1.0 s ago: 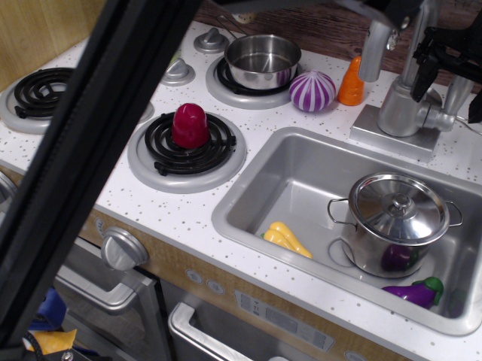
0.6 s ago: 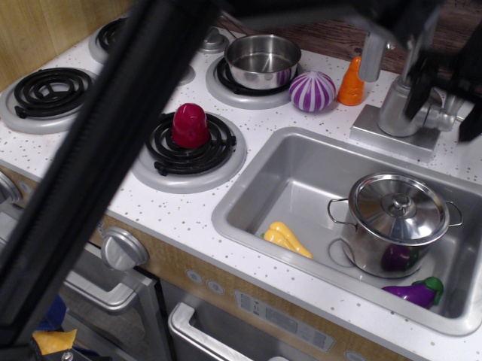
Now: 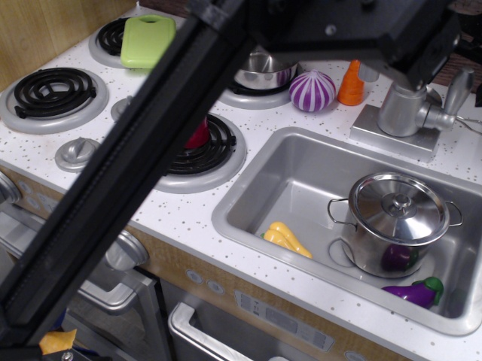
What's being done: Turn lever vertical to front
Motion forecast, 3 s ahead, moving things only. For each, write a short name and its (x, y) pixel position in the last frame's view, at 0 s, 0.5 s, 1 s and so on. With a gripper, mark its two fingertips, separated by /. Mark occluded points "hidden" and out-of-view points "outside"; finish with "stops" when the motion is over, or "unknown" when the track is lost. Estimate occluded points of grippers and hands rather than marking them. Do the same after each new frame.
silver faucet lever: (454, 99) (454, 99) (454, 99) (454, 99) (454, 100) (451, 110) (448, 123)
black robot gripper: (423, 92)/(478, 108) (423, 104)/(478, 122) (422, 105)/(475, 124) (439, 73)/(480, 90) (452, 79)/(474, 87) (444, 100)/(468, 108) (437, 126)/(462, 134)

